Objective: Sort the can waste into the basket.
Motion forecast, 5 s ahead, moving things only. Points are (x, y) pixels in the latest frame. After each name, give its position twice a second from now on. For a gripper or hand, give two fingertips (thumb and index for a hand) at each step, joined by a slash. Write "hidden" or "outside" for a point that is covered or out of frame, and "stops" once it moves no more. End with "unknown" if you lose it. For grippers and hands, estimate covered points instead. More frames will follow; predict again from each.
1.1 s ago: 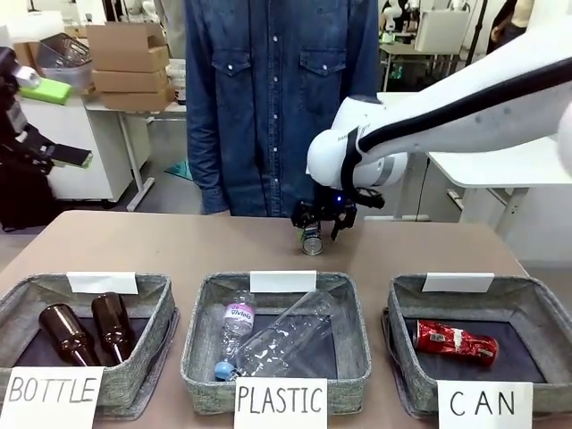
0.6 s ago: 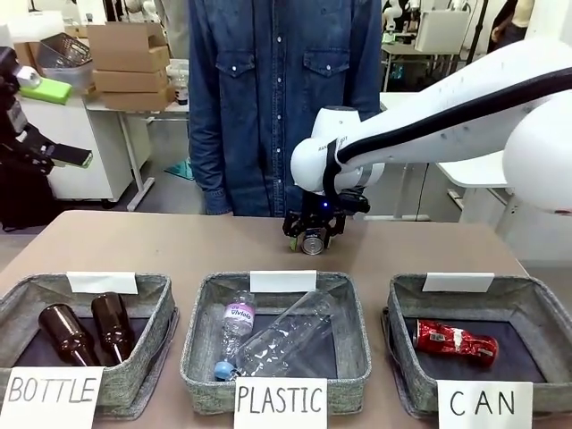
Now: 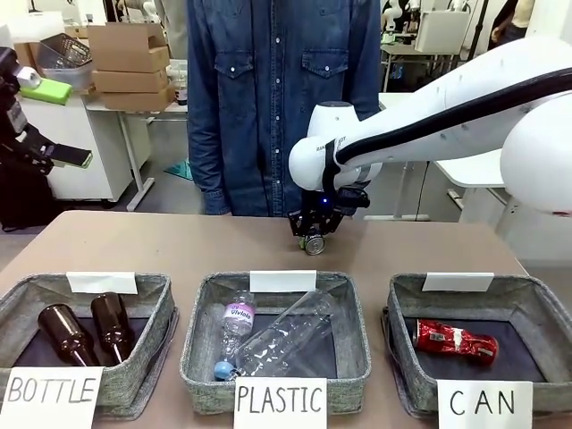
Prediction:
black Pepsi can: (314, 239) (316, 236) (361, 247) (418, 262) (474, 276) (483, 278) (443, 359) (450, 357) stops
red soda can: (456, 342) (456, 342) (456, 342) (456, 342) (456, 342) (456, 342) (455, 328) stops
hand on the left: (231, 226)/(224, 241) (231, 226)/(224, 241) (231, 226)/(224, 242) (231, 227)/(224, 242) (231, 227)/(223, 242) (231, 226)/(224, 241) (232, 225)/(225, 240) (231, 223)/(223, 239) (245, 219)/(238, 234) stops
hand on the right: outside outside outside outside (329, 228)/(335, 243) (329, 228)/(335, 243) (329, 226)/(335, 241) (324, 224)/(331, 240) (305, 223)/(311, 238) (309, 224)/(316, 240) (311, 225)/(317, 240)
robot's right gripper: (316, 245)/(301, 246) (318, 245)/(303, 246) (332, 239)/(315, 239) (419, 263)/(398, 264) (497, 296)/(474, 297) (512, 288)/(462, 290) (504, 270)/(455, 271) (487, 251)/(441, 246) (423, 177)/(405, 138) (414, 170)/(404, 126) (418, 172)/(406, 129)

